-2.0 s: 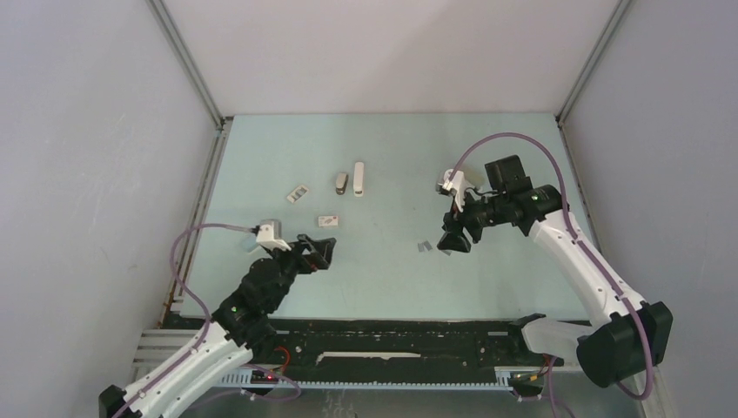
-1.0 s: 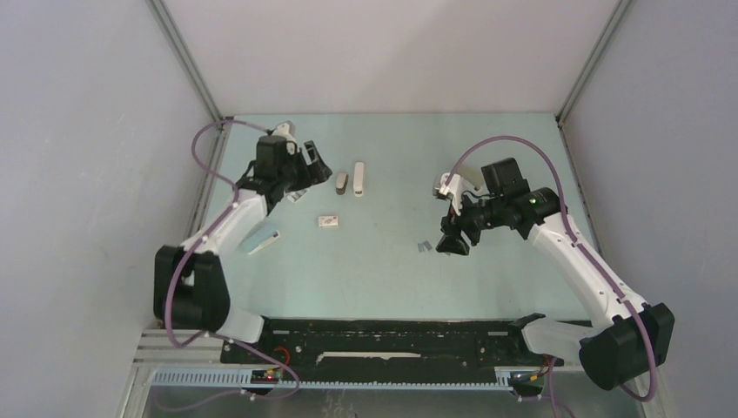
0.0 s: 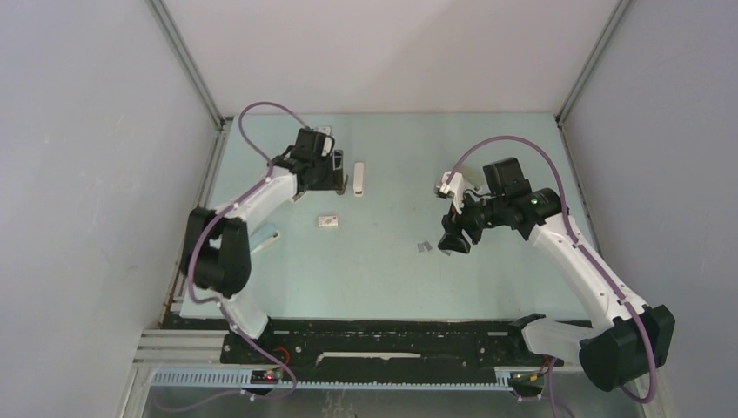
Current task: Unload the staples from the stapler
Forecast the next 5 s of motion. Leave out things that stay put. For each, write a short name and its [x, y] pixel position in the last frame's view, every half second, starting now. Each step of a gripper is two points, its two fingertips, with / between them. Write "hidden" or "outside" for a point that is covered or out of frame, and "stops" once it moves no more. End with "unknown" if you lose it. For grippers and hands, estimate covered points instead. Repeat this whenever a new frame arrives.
light blue stapler: [262, 239] hidden [262, 239] [262, 239] [265, 237] [292, 235] [332, 235] [363, 230] [386, 230] [409, 232] [411, 232]
robot's left gripper: [321, 185]/[343, 185] [276, 241]/[298, 220] [258, 266]/[262, 234] [261, 255]/[263, 225] [260, 239]/[262, 229] [285, 236]/[289, 227] [333, 239]/[338, 235] [360, 229]/[364, 228] [394, 227]/[395, 231] [412, 234]/[412, 238] [412, 234]/[412, 239]
robot's right gripper: [439, 246]/[444, 228] [437, 248]/[442, 229] [437, 250]/[442, 231] [436, 251]/[441, 232] [436, 251]/[441, 232] [431, 255]/[435, 237] [429, 250]/[432, 237] [423, 249]/[424, 237] [420, 247]/[417, 232] [417, 253]/[411, 240] [415, 250]/[412, 244]

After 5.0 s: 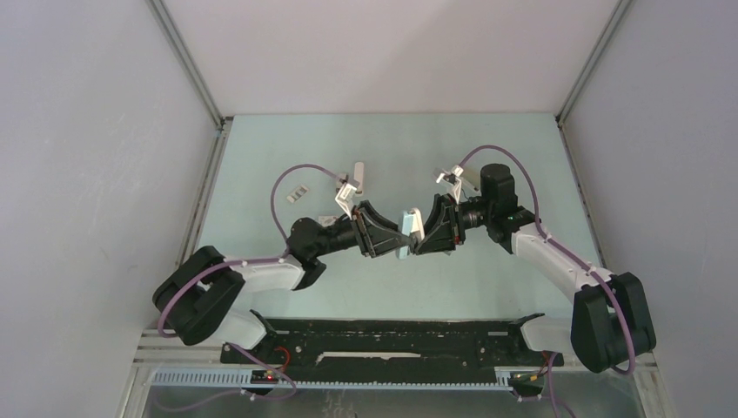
light blue stapler: [411, 232] [413, 231] [413, 231] [411, 221] [409, 214] [407, 219] [405, 224] [400, 232] [397, 244] [393, 247] [388, 247]
robot's left gripper: [412, 233]/[412, 239] [398, 229]/[403, 243] [401, 241]/[408, 250] [410, 241]/[411, 242] [396, 222]/[399, 225] [386, 229]/[389, 233] [388, 232]/[391, 237] [391, 246]/[394, 251] [371, 229]/[384, 246] [385, 234]/[394, 250] [391, 245]/[391, 246]
robot's right gripper: [415, 250]/[412, 244] [416, 247]/[413, 242] [416, 248]/[415, 242] [416, 243]/[416, 237] [422, 223]/[425, 217] [430, 230]/[432, 223] [426, 234]/[429, 226] [410, 251]/[409, 245] [406, 262]/[404, 256] stops

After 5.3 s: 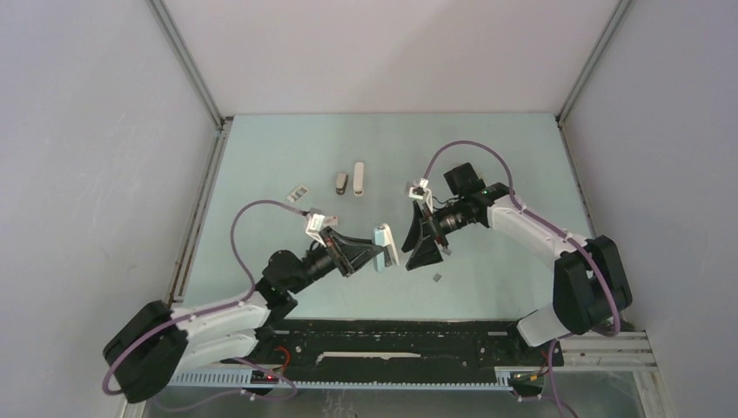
light blue stapler: [385, 247] [308, 245] [294, 248] [281, 252] stops
robot's left gripper: [379, 244]/[380, 245] [301, 245]/[305, 242] [275, 251]/[282, 245] [261, 255]/[283, 236] [250, 223]/[280, 211] [241, 225]/[273, 218] [233, 214]/[264, 207] [239, 206]/[270, 201] stops
robot's right gripper: [406, 266]/[402, 250] [422, 247]/[424, 224] [430, 239]/[434, 215] [431, 239]/[435, 214] [434, 238]/[437, 212] [441, 237]/[443, 212] stops

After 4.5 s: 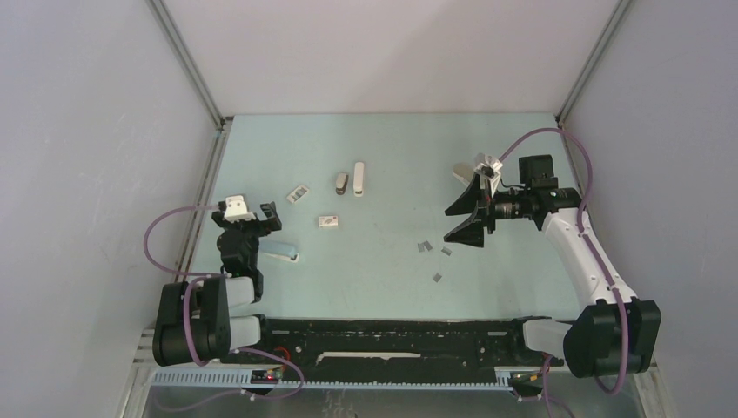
robot's left gripper: [241, 207]/[272, 202] [241, 207]/[272, 202] [241, 207]/[272, 202] [233, 201]/[266, 196] [244, 203]/[275, 199] [231, 207]/[260, 196] [230, 211]/[261, 200] [228, 208]/[257, 196] [243, 214]/[270, 203] [262, 210]/[286, 201] [267, 197]/[286, 182]
robot's right gripper: [445, 236]/[446, 212] [442, 236]/[448, 213] [433, 235]/[441, 211] [435, 234]/[443, 210] [435, 233]/[444, 209] [435, 233]/[444, 209] [432, 235]/[441, 210] [400, 219]/[410, 194] [371, 193]/[389, 176] [380, 201]/[395, 187] [416, 209]/[425, 190]

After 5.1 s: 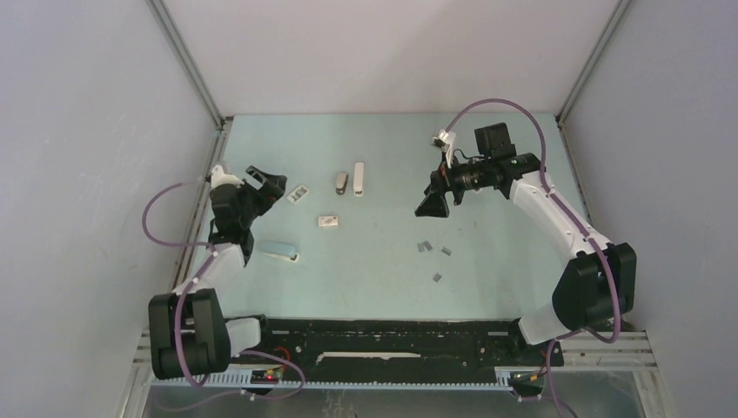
open white staple tray: [297, 194] [297, 194] [297, 194] [297, 194] [297, 194] [297, 194] [300, 194] [301, 193] [304, 194] [311, 203] [323, 220]
small white staple box: [327, 221] [327, 221] [327, 221] [327, 221] [327, 221] [327, 221] [327, 221] [327, 221] [327, 221] [330, 225] [336, 235]
robot's left gripper: [266, 195]/[284, 178] [264, 197]/[281, 179] [265, 202]/[282, 184] [266, 194]/[280, 179] [281, 200]/[291, 191] [286, 200]/[292, 195] [288, 195]/[290, 193] [290, 197]/[291, 197] [293, 194]/[293, 194] [296, 205]/[296, 205] [305, 218]/[305, 218]

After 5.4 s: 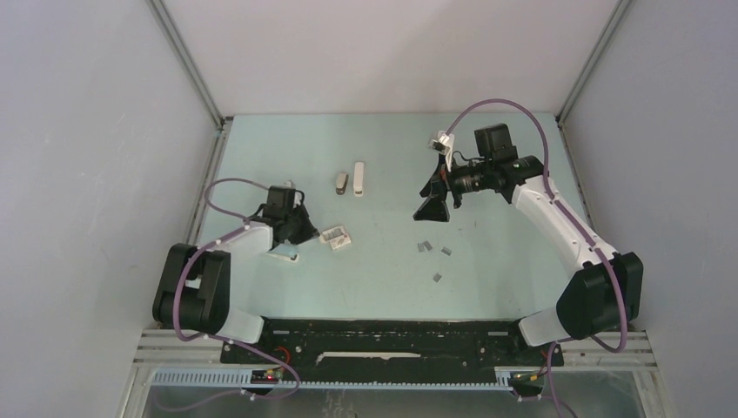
open white staple tray: [332, 233] [355, 240] [378, 243] [385, 244] stops
small white staple box: [340, 242] [347, 251] stops
robot's left gripper: [318, 234]/[318, 234] [341, 243]/[341, 243] [370, 238]/[370, 238] [374, 235]/[380, 233] [368, 234]/[377, 232] [372, 244]/[382, 242] [374, 236]/[384, 235] [294, 209]/[327, 209] [233, 229]/[265, 218] [225, 216]/[256, 204] [233, 213]/[264, 204]
robot's right gripper: [414, 216]/[420, 195] [414, 217]/[420, 195] [415, 216]/[421, 195] [415, 216]/[421, 195] [415, 216]/[421, 195] [415, 217]/[421, 196] [415, 217]/[421, 196] [416, 219]/[422, 197] [420, 218]/[428, 197] [423, 211]/[433, 190] [427, 208]/[437, 187]

